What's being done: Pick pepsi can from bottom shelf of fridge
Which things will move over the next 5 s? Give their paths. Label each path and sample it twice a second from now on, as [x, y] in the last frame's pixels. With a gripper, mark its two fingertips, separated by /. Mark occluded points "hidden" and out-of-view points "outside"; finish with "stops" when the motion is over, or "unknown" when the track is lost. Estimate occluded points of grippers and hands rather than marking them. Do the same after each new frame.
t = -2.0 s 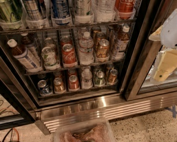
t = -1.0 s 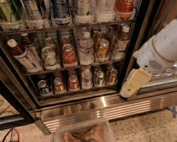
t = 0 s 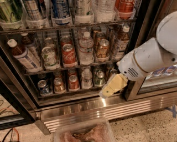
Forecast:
gripper: [102, 97]/[103, 91] [94, 104]/[95, 99] [82, 113]/[82, 107] [78, 116]/[79, 110] [72, 122]/[73, 116] [64, 129]/[65, 124] [61, 131]/[62, 125] [56, 133]/[57, 128] [52, 130]/[54, 125] [51, 124]/[54, 120] [49, 123]/[53, 118]

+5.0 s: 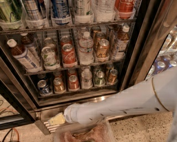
gripper: [49, 123]/[53, 118] [47, 117]/[54, 110] [46, 112]/[57, 103] [46, 108]/[58, 99] [43, 105]/[56, 95] [40, 103]/[53, 93] [37, 102]/[50, 92] [37, 100]/[50, 90] [38, 98]/[51, 88] [38, 95]/[51, 86] [38, 93]/[51, 84]

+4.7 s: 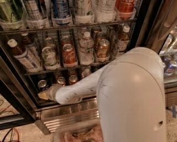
gripper: [38, 95]/[51, 85] [38, 93]/[51, 84] [37, 91]/[51, 83] [37, 90]/[51, 83] [37, 89]/[50, 83] stops

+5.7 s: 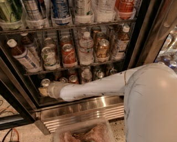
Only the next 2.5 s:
blue pepsi can: [47, 87] [48, 86] [52, 88] [57, 92] [59, 95] [59, 101]
blue pepsi can: [43, 80] [43, 80] [44, 82] [44, 86] stops
gripper: [39, 89]/[52, 84] [39, 89]/[52, 84] [43, 91]/[56, 86] [49, 95]/[62, 90] [50, 98]/[63, 93] [50, 104]/[63, 99]

